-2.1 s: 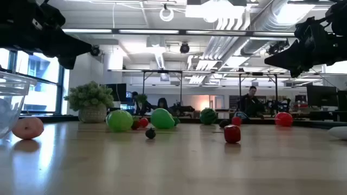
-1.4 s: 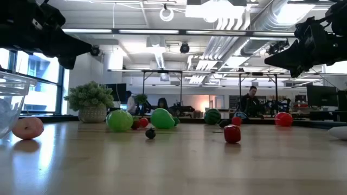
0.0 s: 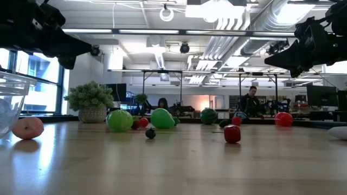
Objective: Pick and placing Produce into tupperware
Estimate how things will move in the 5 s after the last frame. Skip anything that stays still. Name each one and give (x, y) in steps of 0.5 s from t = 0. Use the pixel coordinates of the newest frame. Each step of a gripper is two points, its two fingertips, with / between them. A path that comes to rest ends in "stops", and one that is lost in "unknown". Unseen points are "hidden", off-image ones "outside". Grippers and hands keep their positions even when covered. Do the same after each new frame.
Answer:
robot's left gripper: (93, 49)/(92, 48) (93, 49)/(92, 48) (93, 49)/(92, 49) (92, 54)/(92, 53) (92, 53)/(92, 52) outside outside outside outside outside outside

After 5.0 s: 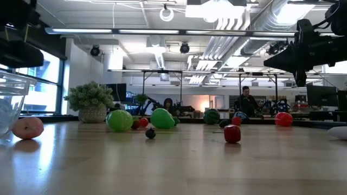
clear plastic container: (11, 104) (20, 105) (30, 105) (43, 105) (62, 103) (88, 104) (123, 108) (159, 111) (174, 111) (170, 110) (159, 109)
pinkish potato: (28, 128) (43, 127) (58, 126) (72, 125) (83, 125) stops
small dark berry: (151, 133) (151, 133) (151, 133) (151, 133) (151, 133) (157, 132) (168, 129) (179, 128) stops
robot's left gripper: outside (30, 96)/(27, 96) (81, 94)/(79, 94) (86, 119)/(84, 119) (135, 106)/(133, 106) (161, 121)/(160, 121) (190, 112)/(189, 112) (201, 107)/(200, 107) (186, 114)/(186, 114) (154, 120)/(153, 120) (142, 122)/(140, 121)

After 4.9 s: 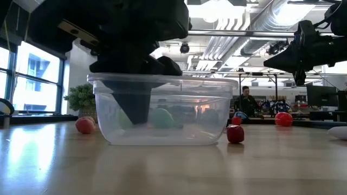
clear plastic container: (162, 109) (146, 109) stops
robot's left gripper: (143, 121)/(142, 121) (119, 126)/(117, 126) (137, 96)/(135, 95) outside outside (88, 28)/(87, 28) (78, 35)/(77, 34) (78, 46)/(78, 45) (76, 31)/(76, 30) (69, 29)/(68, 28) (74, 37)/(73, 36)
robot's right gripper: (263, 64)/(263, 64) (264, 64)/(264, 64) (264, 64)/(264, 64) (264, 64)/(264, 64) (264, 64)/(264, 64) (263, 50)/(263, 50) (271, 32)/(271, 32) (270, 28)/(269, 29) (269, 31)/(269, 31) (268, 36)/(268, 36) (255, 45)/(255, 46)

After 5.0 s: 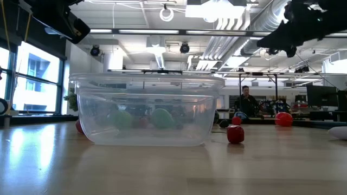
robot's right gripper: (255, 45)/(255, 46) (255, 50)/(255, 50) (259, 75)/(259, 75) (266, 97)/(267, 97) (279, 96)/(280, 96) (287, 108)/(288, 108) (284, 108)/(284, 108) (281, 104)/(281, 104) (281, 113)/(286, 113) (273, 112)/(290, 113) (271, 116)/(292, 118)

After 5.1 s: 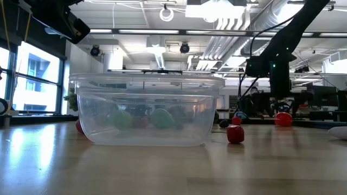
bright red tomato: (284, 119) (284, 119) (284, 119) (284, 119) (282, 119) (267, 119) (255, 119) (251, 119) (243, 119) (232, 113) (214, 79)
robot's right gripper: (270, 117)/(291, 119) (273, 123)/(294, 125) (273, 122)/(294, 125) (275, 123)/(291, 125) (273, 124)/(289, 125) (260, 125)/(275, 125) (249, 127)/(259, 124) (247, 127)/(257, 124) (243, 126)/(253, 123) (225, 121)/(233, 121) (205, 78)/(212, 83)

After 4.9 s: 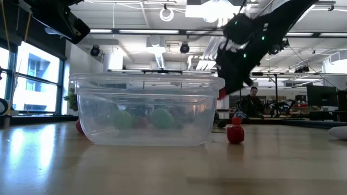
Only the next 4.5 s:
clear plastic container: (146, 109) (146, 109) (146, 109) (146, 109) (162, 110) (166, 110) stops
bright red tomato: (218, 90) (201, 31) (178, 40) (168, 83) (186, 103) (188, 111) (185, 117) stops
robot's right gripper: (211, 93)/(219, 96) (196, 29)/(198, 41) (174, 33)/(175, 44) (169, 89)/(169, 96) (187, 111)/(187, 113) (185, 110)/(185, 112) (181, 109)/(183, 110) (166, 77)/(168, 83) (179, 36)/(182, 36) (203, 55)/(214, 54)

